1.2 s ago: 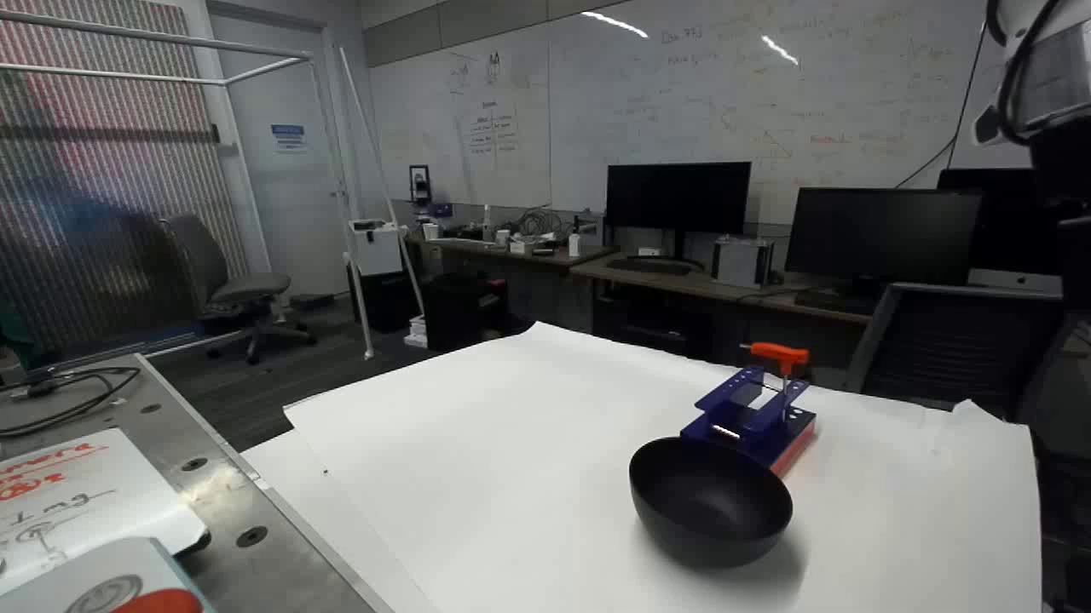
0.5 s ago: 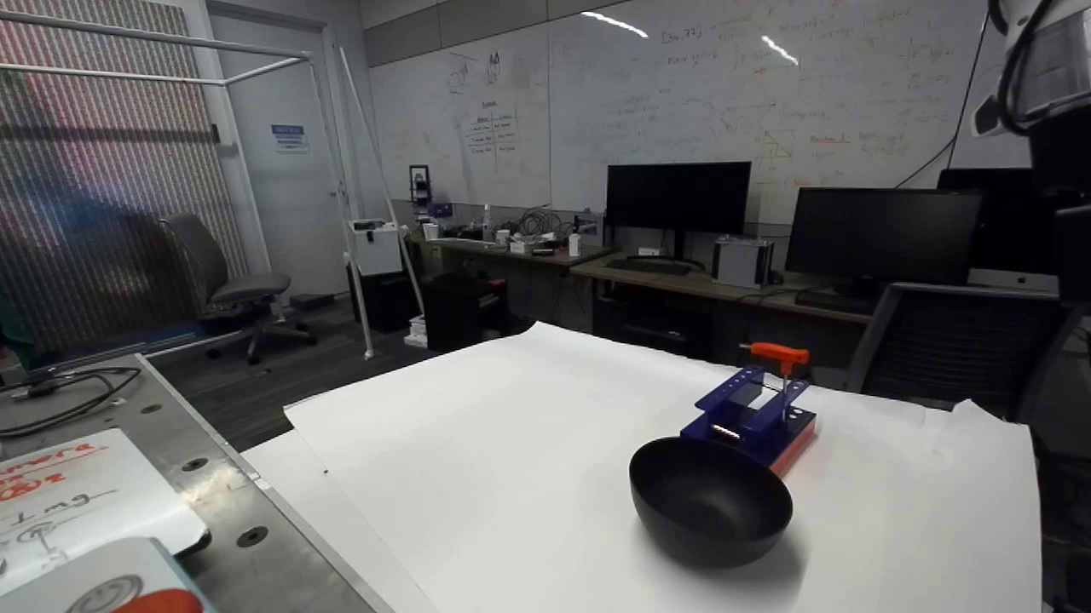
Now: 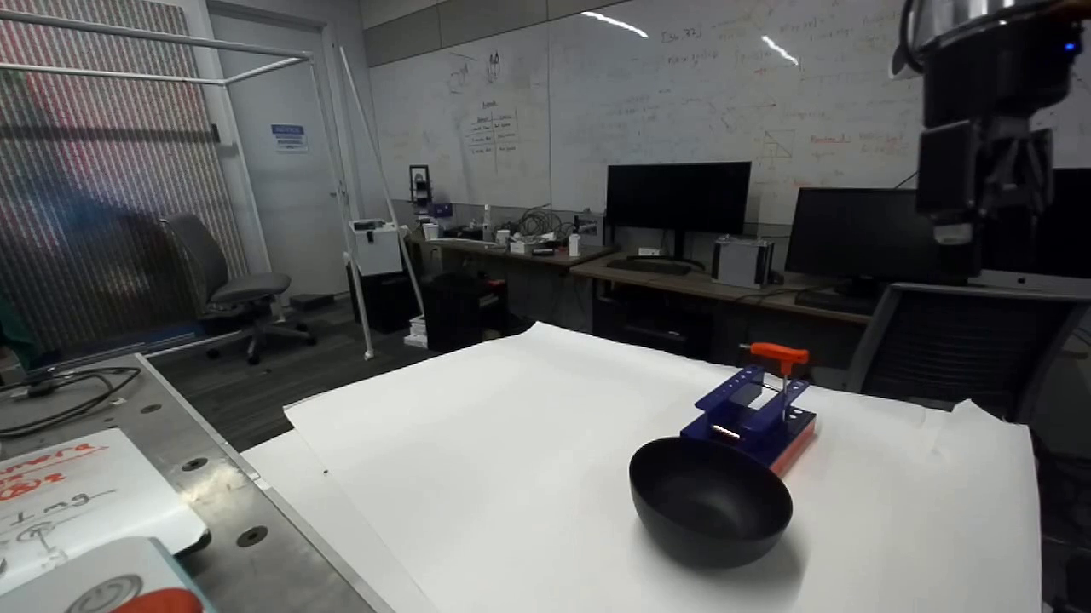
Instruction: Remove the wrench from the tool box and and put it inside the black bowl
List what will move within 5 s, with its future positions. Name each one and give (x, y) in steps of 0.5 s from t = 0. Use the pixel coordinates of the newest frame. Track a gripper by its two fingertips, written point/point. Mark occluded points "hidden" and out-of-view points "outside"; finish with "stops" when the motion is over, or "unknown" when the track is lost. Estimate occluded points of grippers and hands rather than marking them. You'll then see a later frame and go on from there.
orange T-handle wrench: (782, 375) (782, 375) (782, 375) (782, 375) (782, 375) (784, 375) (785, 374) (795, 346) (806, 281) (784, 316) (754, 383)
gripper: (1010, 267)/(961, 279) (854, 270)/(798, 276) (818, 312)/(766, 316) (803, 342)/(751, 346) (800, 349)/(748, 353) (790, 357)/(762, 359) (786, 360)/(774, 360) (797, 328)/(784, 329) (815, 244)/(801, 241) (790, 291)/(776, 285) (755, 378)/(742, 372)

